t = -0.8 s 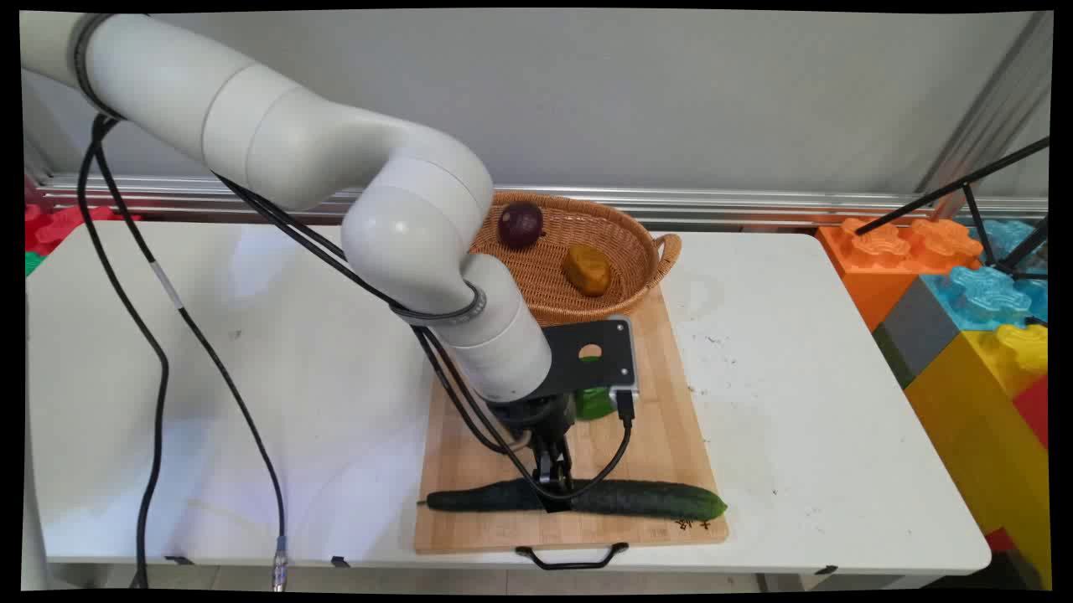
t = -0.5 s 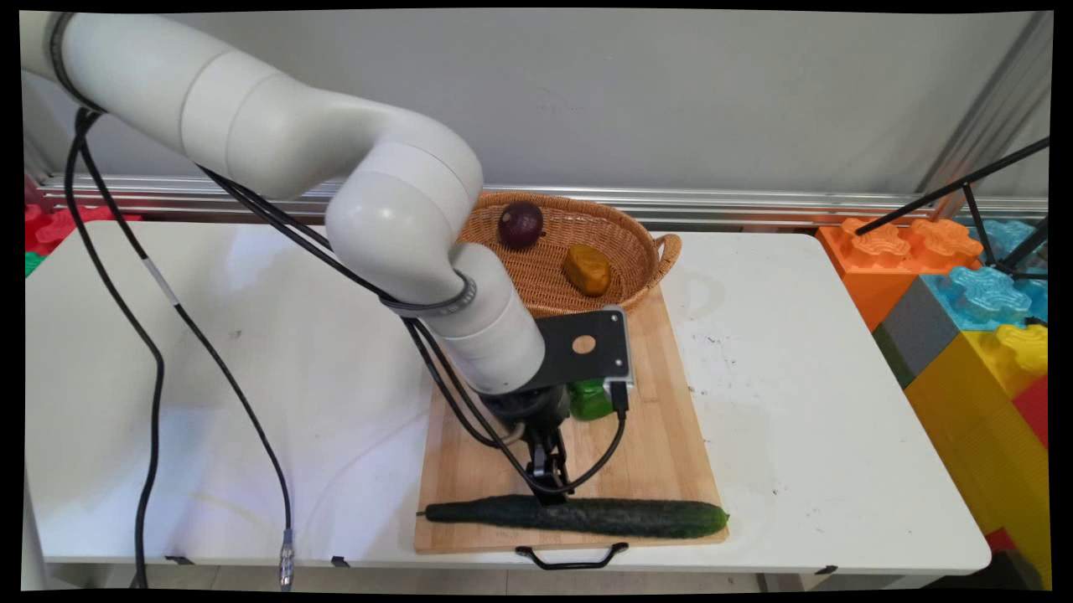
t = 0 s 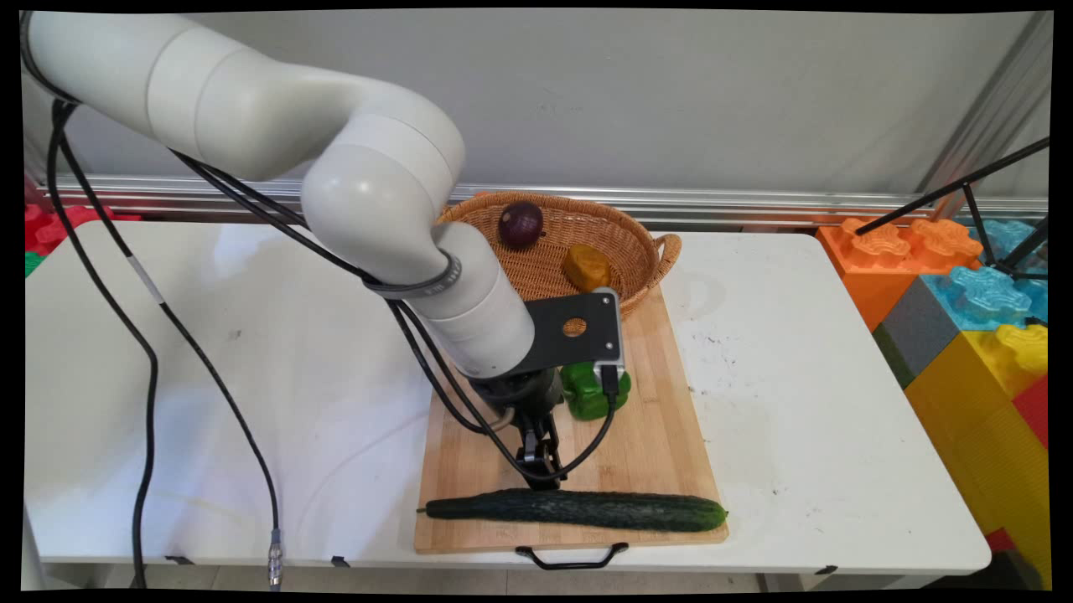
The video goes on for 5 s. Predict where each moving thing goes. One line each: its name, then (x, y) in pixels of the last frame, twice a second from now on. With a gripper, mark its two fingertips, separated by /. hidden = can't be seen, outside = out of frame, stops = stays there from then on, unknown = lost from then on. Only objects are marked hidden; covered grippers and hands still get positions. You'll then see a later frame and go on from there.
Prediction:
yellow-brown potato: (585, 268) (585, 268) (585, 268) (585, 268) (585, 268) (585, 268) (590, 257) (596, 243) (605, 228) (588, 209) (515, 224)
black robot gripper: (545, 491)/(542, 466) (567, 454)/(560, 429) (590, 325)/(580, 305) (580, 269)/(573, 249) (578, 276)/(572, 253) (581, 283)/(579, 257) (590, 275)/(586, 247) (600, 263)/(594, 233) (613, 249)/(604, 217) (603, 228)/(588, 196) (535, 242)/(516, 209)

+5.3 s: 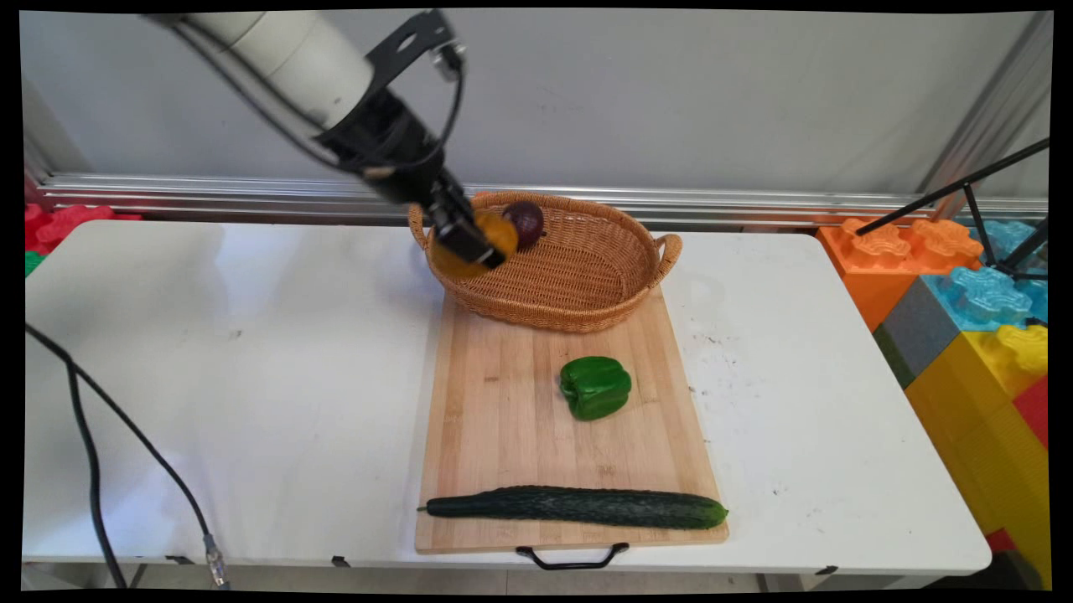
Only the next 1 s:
yellow-brown potato: (473, 245) (462, 330) (468, 378)
black robot gripper: (493, 263)/(474, 230) (477, 350)/(467, 313) (479, 401)/(471, 358)

